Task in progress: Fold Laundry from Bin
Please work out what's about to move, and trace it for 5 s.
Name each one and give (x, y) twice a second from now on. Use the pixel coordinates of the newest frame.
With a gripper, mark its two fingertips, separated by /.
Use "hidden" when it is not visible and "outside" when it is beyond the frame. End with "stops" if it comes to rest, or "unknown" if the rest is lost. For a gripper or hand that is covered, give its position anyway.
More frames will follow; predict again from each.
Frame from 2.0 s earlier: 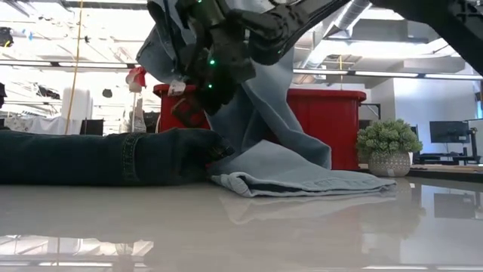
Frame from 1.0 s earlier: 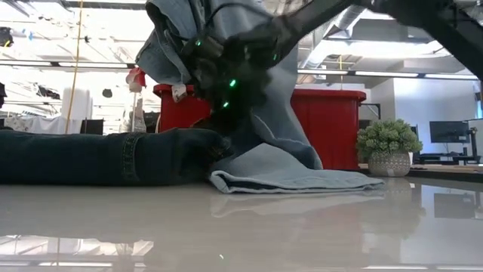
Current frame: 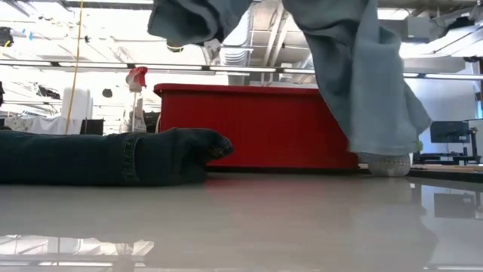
light blue jeans: (309, 45) (291, 86) (278, 100) (275, 102) (279, 99) (292, 95) (286, 97) (276, 101) (278, 98) (260, 98) (258, 98)
robot's right gripper: outside (379, 21)/(381, 22) (333, 17)/(338, 20) (301, 58)/(301, 60) (302, 101)/(302, 100) (326, 71)/(326, 70) (338, 49)/(338, 49) (363, 108)/(350, 102) (378, 104)/(371, 109) (332, 149)/(344, 153) (321, 177)/(329, 177)

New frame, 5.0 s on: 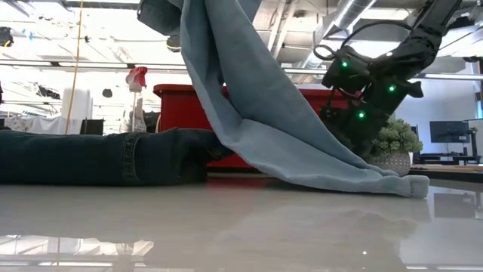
light blue jeans: (258, 98) (254, 97) (251, 95) (247, 94) (242, 94) (238, 94) (232, 94) (230, 94) (238, 90) (241, 82) (208, 79)
robot's right gripper: (321, 177)/(329, 177) (338, 111)/(338, 111) (364, 72)/(365, 72) (367, 29)/(382, 45) (308, 16)/(308, 33) (255, 13)/(254, 25) (220, 32)/(220, 43) (207, 15)/(199, 24) outside outside (219, 57)/(217, 72)

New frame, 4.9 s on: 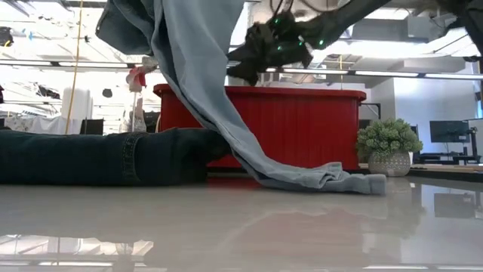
light blue jeans: (208, 79) (208, 79) (208, 79) (227, 76) (249, 72) (332, 68) (321, 79) (302, 72) (314, 73) (326, 75) (331, 73)
robot's right gripper: (222, 53)/(220, 67) (198, 49)/(193, 63) (205, 22)/(194, 29) outside outside outside outside outside outside outside outside

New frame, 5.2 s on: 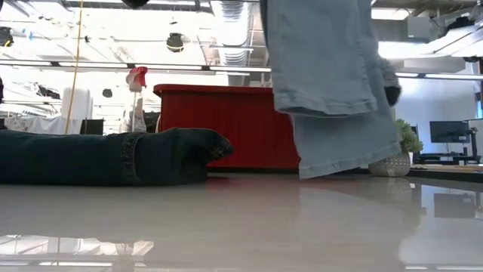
light blue jeans: (331, 72) (347, 75) (364, 78) (372, 79) (369, 79) (367, 79) (356, 79) (382, 67) (379, 67) (368, 70) (358, 72)
robot's left gripper: outside outside (269, 23)/(285, 24) (306, 20)/(326, 27) outside outside outside (252, 20)/(256, 15) (283, 27)/(290, 27) (291, 35)/(305, 35) (288, 36)/(304, 40)

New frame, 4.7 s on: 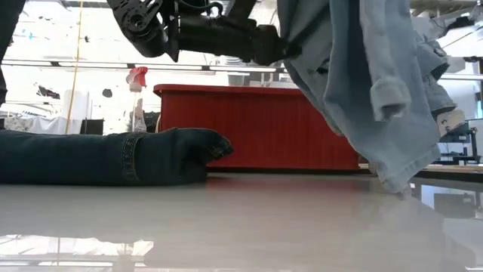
light blue jeans: (364, 72) (355, 72) (337, 70) (318, 67) (298, 64) (294, 79) (277, 81) (260, 83) (260, 83) (255, 80) (273, 70)
robot's left gripper: (287, 46)/(301, 49) (277, 32)/(295, 36) (279, 1)/(281, 2) (259, 4)/(260, 4) outside outside outside outside outside outside outside
robot's right gripper: outside outside outside outside outside outside outside (306, 8)/(306, 8) (244, 26)/(244, 26) outside outside

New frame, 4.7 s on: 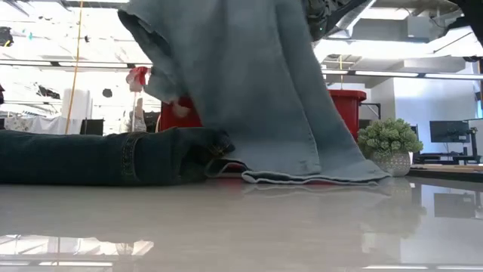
light blue jeans: (253, 79) (286, 64) (319, 48) (337, 39) (342, 40) (341, 42) (337, 42) (329, 45) (325, 41) (323, 32) (323, 26)
robot's left gripper: outside (206, 1)/(207, 2) (211, 26)/(211, 27) (210, 15)/(217, 18) outside outside outside outside outside outside outside

